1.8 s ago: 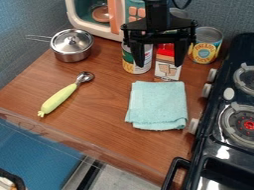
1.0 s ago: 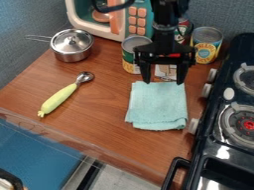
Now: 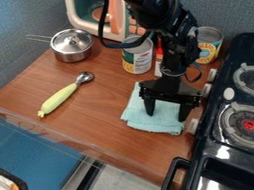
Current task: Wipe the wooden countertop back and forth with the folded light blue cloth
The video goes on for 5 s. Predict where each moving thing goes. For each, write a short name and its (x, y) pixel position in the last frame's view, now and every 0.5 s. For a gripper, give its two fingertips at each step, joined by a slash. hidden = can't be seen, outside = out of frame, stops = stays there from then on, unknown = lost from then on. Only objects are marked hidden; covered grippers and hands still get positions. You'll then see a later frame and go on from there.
folded light blue cloth: (156, 109) (141, 98) (123, 90) (131, 96) (148, 107) (157, 118) (139, 112) (117, 99) (120, 96) (134, 97) (160, 106)
black robot gripper: (150, 115)/(181, 121) (136, 104)/(165, 107) (117, 95)/(145, 96) (126, 104)/(154, 106) (143, 116)/(173, 119) (152, 128)/(184, 131) (134, 120)/(164, 120) (111, 106)/(141, 103) (116, 103)/(144, 99) (130, 105)/(159, 102) (156, 114)/(187, 111)

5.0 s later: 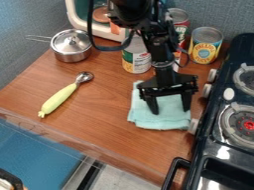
folded light blue cloth: (160, 106) (168, 109) (147, 106) (125, 102) (121, 101) (148, 110) (146, 113) (108, 107) (98, 105) (128, 112) (157, 121)
black robot gripper: (156, 114)/(187, 111) (166, 120)/(197, 117) (144, 115)/(173, 108) (122, 109)/(149, 100) (120, 109)/(146, 100) (145, 118)/(174, 111) (143, 122)/(172, 114) (106, 115)/(133, 105) (97, 112)/(123, 102) (126, 120)/(155, 113) (154, 129)/(184, 123)

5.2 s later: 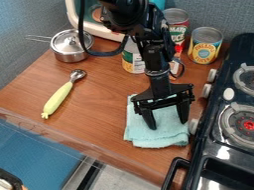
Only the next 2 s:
folded light blue cloth: (157, 121) (139, 115) (123, 113) (113, 114) (113, 114)
black robot gripper: (154, 129)/(184, 123) (136, 123)/(165, 118) (121, 115)/(151, 111) (112, 100)/(145, 95) (110, 82)/(147, 77)

